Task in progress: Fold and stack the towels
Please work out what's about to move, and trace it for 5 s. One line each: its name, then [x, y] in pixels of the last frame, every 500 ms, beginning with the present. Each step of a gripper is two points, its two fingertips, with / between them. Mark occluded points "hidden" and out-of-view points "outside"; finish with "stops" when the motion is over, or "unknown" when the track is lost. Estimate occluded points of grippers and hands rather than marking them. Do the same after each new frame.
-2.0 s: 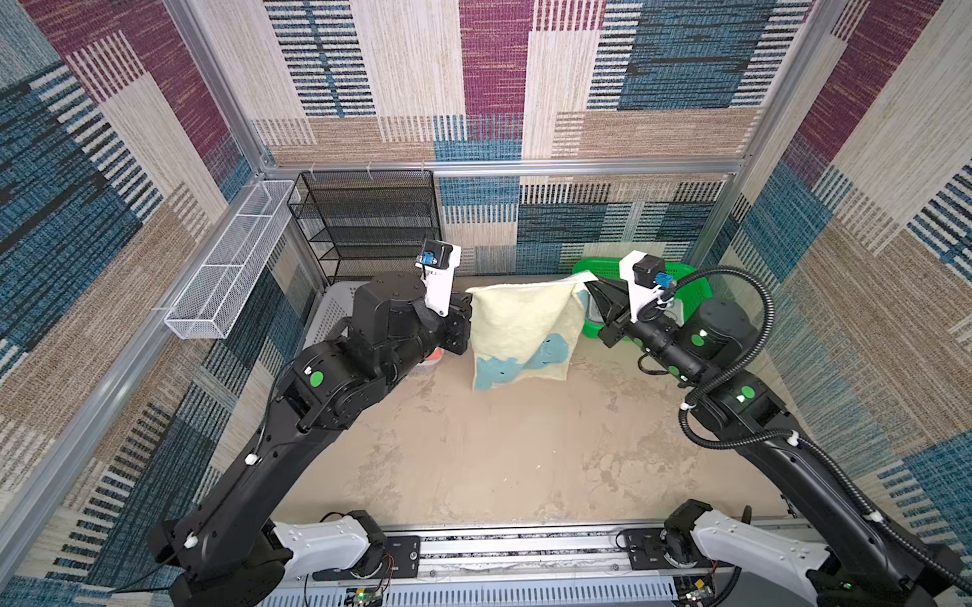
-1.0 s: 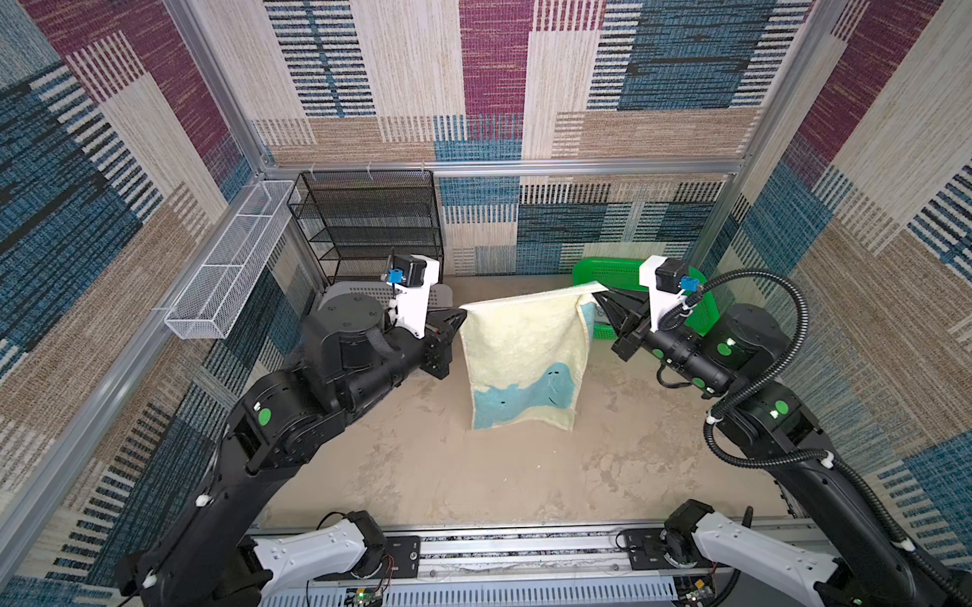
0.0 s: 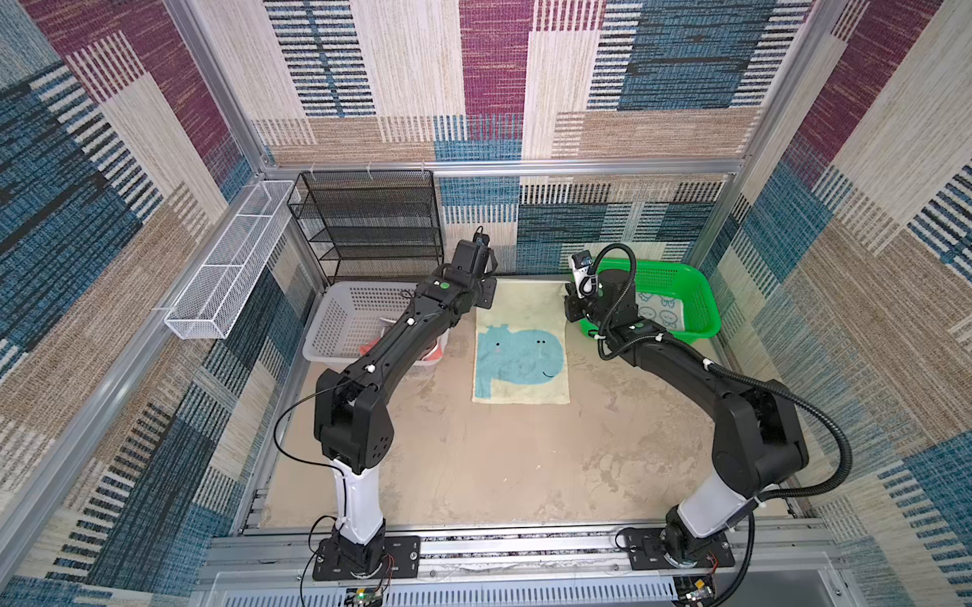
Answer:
cream and teal hippo towel: [522, 343] [521, 355] [522, 366] [525, 375] stops
robot's left gripper: [477, 284]/[478, 284] [474, 322]/[476, 322] [479, 354]/[480, 355] [477, 371]/[478, 371] [463, 387]/[474, 391] [462, 362]/[484, 368] [476, 326]/[497, 331] [482, 325]/[500, 329] [489, 336]/[496, 337] [492, 335]/[492, 335] [483, 329]/[484, 329]
robot's right gripper: [569, 285]/[570, 284] [565, 324]/[566, 324] [566, 372]/[567, 371] [564, 390]/[565, 389] [558, 422]/[569, 420] [570, 380]/[592, 380] [571, 358]/[589, 361] [570, 353]/[582, 356] [574, 354]/[579, 355] stops

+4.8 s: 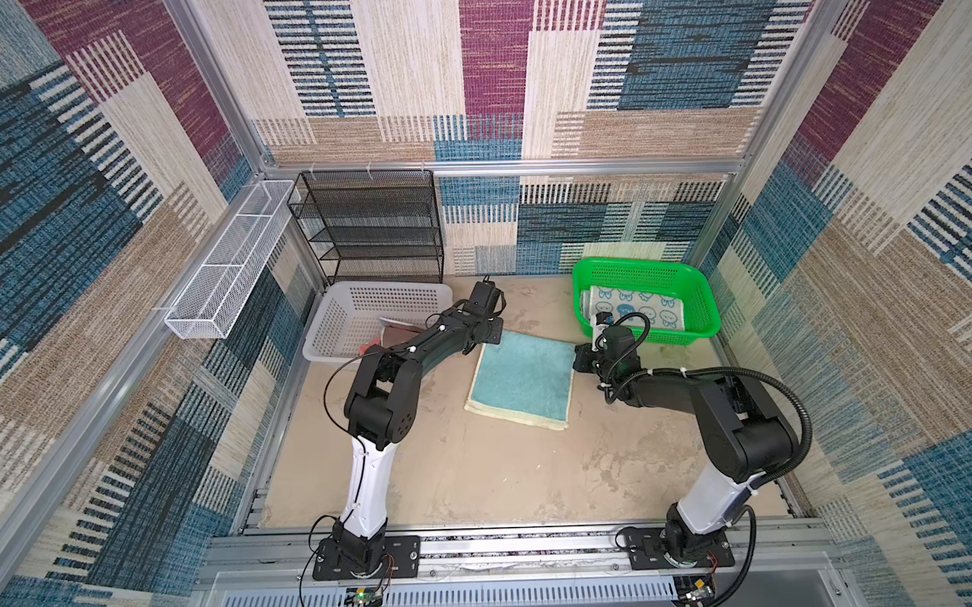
cream and teal hippo towel: [522, 379] [522, 382] [522, 394] [523, 401] [524, 401] [525, 400] [522, 396] [540, 366] [571, 318] [606, 301] [624, 304]
robot's left gripper: [487, 329]/[488, 329] [476, 342]/[477, 342] [468, 381]/[469, 382] [449, 392]/[469, 394] [462, 377]/[482, 380] [475, 397]/[494, 400] [474, 405]/[492, 408] [469, 400]/[497, 404] [466, 394]/[495, 397] stops
robot's right gripper: [577, 348]/[578, 348] [575, 360]/[576, 360] [568, 411]/[569, 411] [566, 423]/[576, 423] [560, 408]/[580, 411] [561, 410]/[580, 414] [551, 399]/[560, 401] [547, 362]/[549, 362] [581, 297]/[583, 297] [641, 288]/[643, 288] [650, 294]/[665, 296]

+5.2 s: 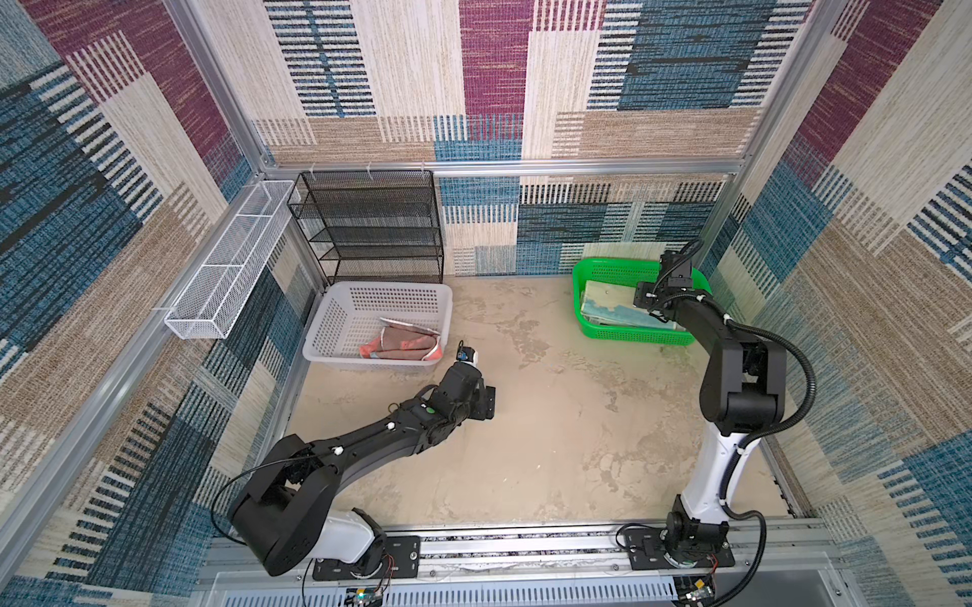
red and brown bear towel: [404, 341] [404, 341] [404, 341] [404, 341] [404, 341] [403, 342] [410, 337] [451, 327] [503, 355] [523, 378] [527, 378]
robot's left gripper: [464, 390]/[494, 394] [451, 376]/[481, 377] [414, 349]/[446, 344] [412, 347]/[439, 343] [417, 345]/[447, 341] [427, 352]/[443, 351] [427, 319]/[429, 319] [455, 270]/[458, 270] [529, 320]/[531, 321] [554, 366]/[560, 367] [531, 355]/[565, 366]
robot's right gripper: [643, 294]/[676, 298] [621, 303]/[658, 306] [595, 310]/[631, 310] [586, 318]/[620, 316] [583, 319]/[617, 317] [580, 321]/[614, 319] [580, 322]/[613, 320] [579, 321]/[612, 320] [584, 323]/[618, 323] [592, 332]/[628, 333] [593, 337]/[627, 336]

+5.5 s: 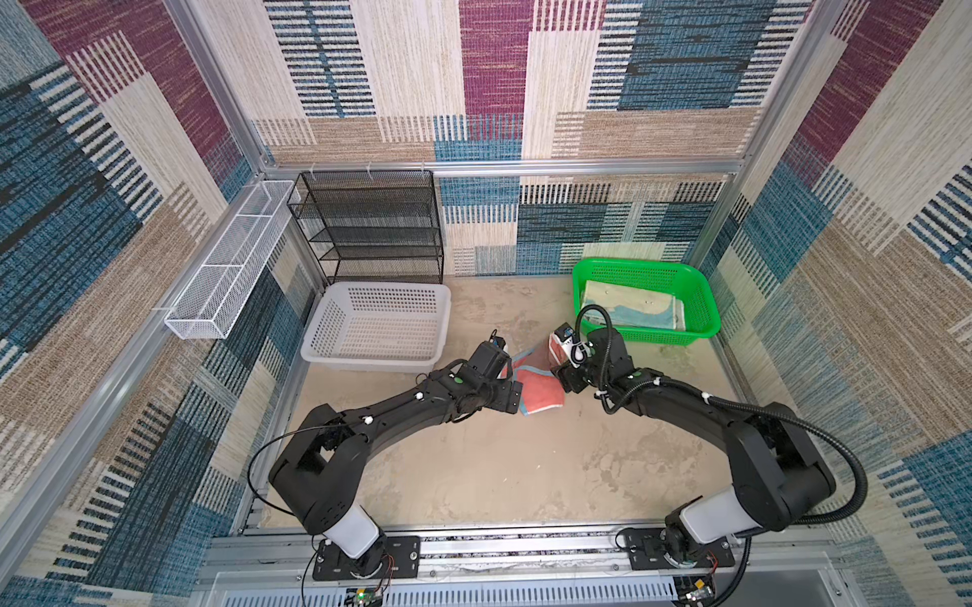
red and brown bear towel: [530, 378] [530, 378] [531, 378] [534, 378] [542, 379] [544, 378] [546, 374] [543, 364] [535, 338] [538, 332] [545, 361]
robot's left gripper: [483, 386]/[518, 394] [485, 394]/[519, 400] [490, 400]/[522, 405] [500, 403]/[531, 407] [516, 404]/[534, 405] [515, 403]/[542, 407] [531, 398]/[549, 402] [531, 385]/[533, 385] [501, 294]/[504, 294] [482, 290]/[485, 291] [481, 299]/[484, 300]
robot's right gripper: [552, 370]/[575, 352] [549, 383]/[563, 367] [548, 373]/[556, 363] [550, 353]/[552, 352] [555, 348]/[556, 346] [555, 343]/[556, 342] [554, 338]/[555, 337] [565, 322]/[566, 321] [583, 275]/[585, 274] [602, 277]/[603, 275] [607, 280]/[609, 278]

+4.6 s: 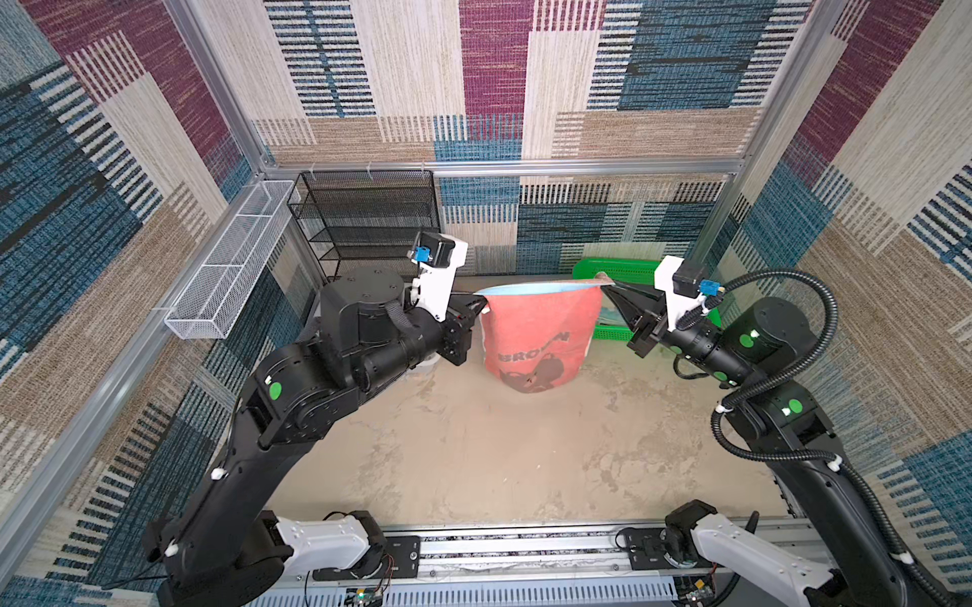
red and brown bear towel: [539, 332] [547, 369] [525, 361] [523, 369] [523, 378] [525, 383] [524, 385] stops
robot's left gripper: [481, 296]/[483, 297] [483, 293]/[485, 294] [470, 283]/[472, 283] [468, 312]/[470, 312] [480, 359]/[482, 359] [486, 388]/[487, 388] [481, 402]/[483, 403] [448, 413]/[479, 419] [440, 390]/[475, 392] [450, 358]/[481, 358] [459, 348]/[486, 348]
robot's right gripper: [606, 282]/[608, 280] [602, 275]/[604, 273] [566, 281]/[568, 280] [554, 308]/[556, 307] [565, 354]/[566, 354] [573, 390]/[574, 389] [566, 413]/[567, 413] [562, 419]/[581, 418] [563, 378]/[585, 378] [564, 350]/[580, 351] [557, 345]/[570, 345]

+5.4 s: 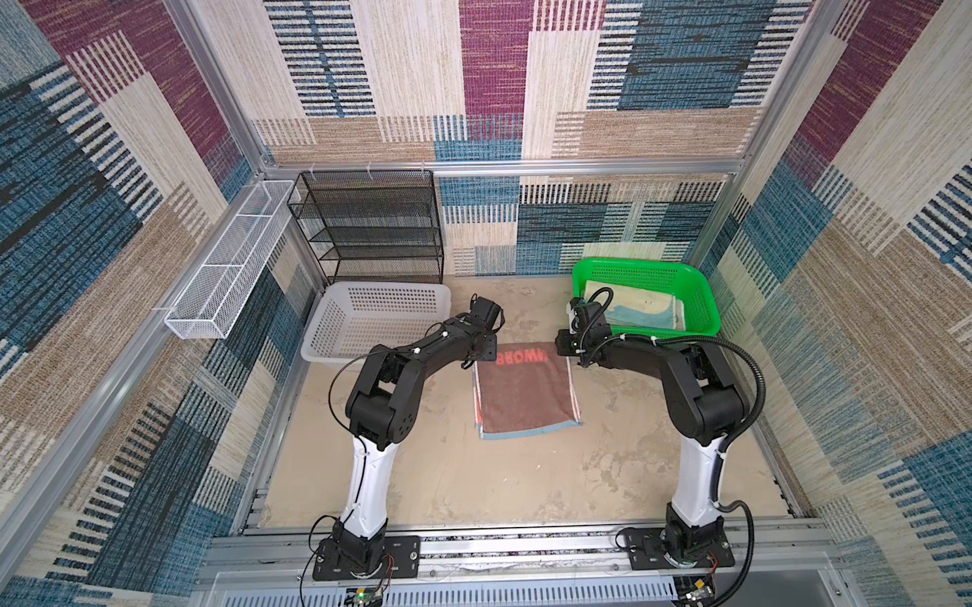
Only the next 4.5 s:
red and brown bear towel: [525, 392] [523, 389] [520, 376] [521, 381] [523, 392] [525, 402] [525, 404] [525, 404] [521, 398] [532, 332]
robot's left gripper: [468, 351]/[489, 351] [477, 351]/[479, 351] [474, 337]/[475, 337] [472, 345]/[474, 345] [479, 388]/[481, 388] [469, 412]/[485, 417] [465, 395]/[486, 401] [475, 424]/[494, 430] [476, 419]/[498, 424] [466, 414]/[497, 421]
robot's right gripper: [557, 341]/[567, 341] [560, 340]/[562, 340] [564, 324]/[565, 324] [568, 334]/[569, 334] [576, 383]/[577, 383] [573, 406]/[582, 407] [565, 390]/[585, 391] [556, 393]/[571, 392] [548, 387]/[549, 387] [557, 312]/[559, 312]

